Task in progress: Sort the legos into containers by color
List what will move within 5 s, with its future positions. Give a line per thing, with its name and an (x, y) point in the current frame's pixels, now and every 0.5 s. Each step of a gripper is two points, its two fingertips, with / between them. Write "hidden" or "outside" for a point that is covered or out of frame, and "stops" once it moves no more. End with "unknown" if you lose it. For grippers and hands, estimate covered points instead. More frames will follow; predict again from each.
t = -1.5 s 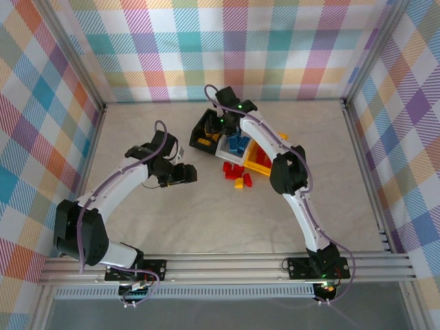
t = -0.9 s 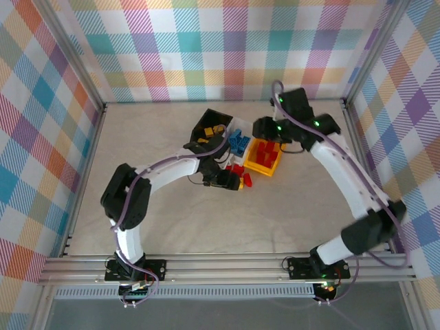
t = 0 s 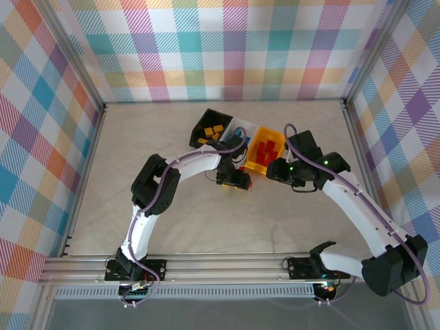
red rounded lego brick: (248, 180) (248, 180) (248, 180) (247, 180) (247, 180) (247, 180) (249, 181) (250, 178) (258, 161) (265, 149) (265, 152)
robot's left gripper: (230, 186)/(245, 189) (233, 186)/(241, 188) (224, 183)/(232, 185) (200, 143)/(208, 142) (205, 132)/(215, 131) (203, 136)/(215, 135) (188, 147)/(202, 146) (186, 153)/(200, 151) (194, 165)/(207, 165) (202, 174)/(216, 175) (203, 173)/(217, 173)
robot's right gripper: (270, 173)/(281, 177) (268, 172)/(279, 176) (264, 174)/(274, 177) (255, 175)/(265, 178) (247, 175)/(257, 178) (243, 182)/(254, 183) (243, 182)/(253, 181) (245, 180)/(250, 180) (256, 156)/(262, 157) (265, 151)/(271, 151) (264, 147)/(274, 148)

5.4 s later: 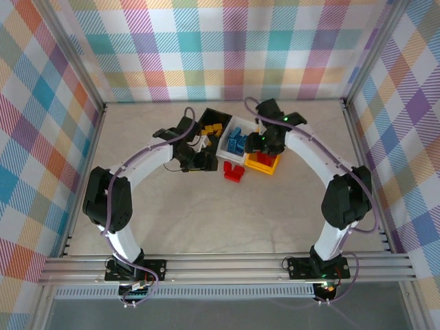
long red lego brick: (232, 176) (232, 176) (232, 176) (232, 176) (232, 177) (232, 179) (234, 173) (260, 154) (267, 150) stops
robot's left gripper: (198, 170)/(214, 169) (190, 167)/(206, 164) (189, 170)/(205, 166) (186, 168)/(202, 165) (183, 170)/(199, 165) (180, 171)/(196, 166) (179, 172)/(195, 167) (179, 170)/(194, 165) (179, 171)/(195, 166) (183, 171)/(199, 167) (200, 179)/(216, 180)
robot's right gripper: (250, 150)/(265, 150) (238, 179)/(254, 178) (232, 180)/(248, 179) (225, 178)/(238, 177) (219, 183)/(233, 180) (223, 180)/(231, 178) (226, 175)/(233, 173) (253, 150)/(261, 150) (264, 149)/(271, 149) (262, 148)/(272, 149) (265, 144)/(278, 148)

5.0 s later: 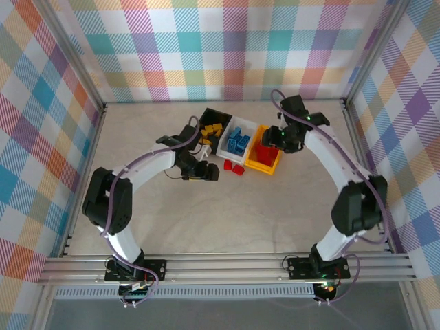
small red lego brick: (228, 165) hidden hidden (228, 165) (226, 163) (224, 160) (238, 152) (257, 146) (261, 146) stops
robot's left gripper: (200, 179)/(216, 180) (214, 175)/(229, 177) (221, 167)/(234, 168) (225, 166)/(232, 167) (221, 169)/(225, 169) (211, 171)/(214, 171) (236, 148)/(239, 148) (258, 149)/(261, 148) (265, 148)/(274, 146) (263, 147)/(276, 144) (256, 128)/(271, 125)
robot's right gripper: (265, 144)/(278, 147) (269, 172)/(283, 177) (272, 175)/(286, 180) (272, 175)/(286, 180) (269, 175)/(282, 180) (262, 176)/(275, 181) (270, 173)/(283, 179) (278, 182)/(292, 188) (280, 188)/(295, 195) (276, 187)/(290, 194) (276, 193)/(289, 200)

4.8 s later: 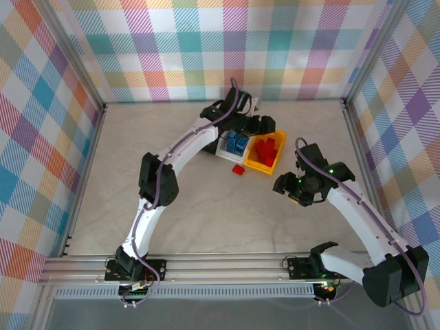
small red lego brick: (239, 170) (239, 170) (239, 170) (239, 170) (239, 170) (239, 170) (239, 172) (244, 178) (250, 174) (259, 156) (258, 157)
robot's left gripper: (259, 132)/(273, 130) (243, 134)/(258, 132) (198, 155)/(215, 152) (180, 167)/(197, 161) (174, 166)/(192, 159) (174, 166)/(192, 160) (173, 171)/(191, 164) (173, 174)/(191, 167) (173, 174)/(191, 167) (169, 173)/(187, 166) (161, 166)/(178, 159)
robot's right gripper: (277, 191)/(290, 198) (270, 193)/(284, 201) (250, 184)/(267, 189) (238, 171)/(254, 175) (231, 167)/(247, 170) (230, 167)/(245, 170) (232, 169)/(244, 171) (239, 178)/(247, 179) (244, 173)/(251, 174) (248, 151)/(261, 153) (236, 153)/(249, 156)

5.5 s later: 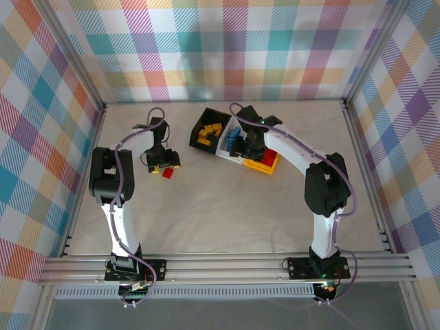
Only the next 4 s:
small red lego brick: (168, 173) (163, 175) (204, 160) (246, 145) (259, 142) stops
robot's left gripper: (160, 171)/(176, 167) (161, 173)/(170, 172) (175, 174)/(182, 173) (242, 133)/(249, 131) (263, 138)/(275, 134) (239, 132)/(254, 131) (153, 154)/(170, 148) (143, 169)/(162, 168) (146, 168)/(167, 168)
robot's right gripper: (235, 156)/(248, 158) (236, 159)/(250, 161) (240, 161)/(254, 164) (273, 160)/(287, 166) (289, 162)/(303, 169) (299, 169)/(317, 173) (294, 154)/(313, 155) (291, 158)/(310, 157) (289, 159)/(308, 158)

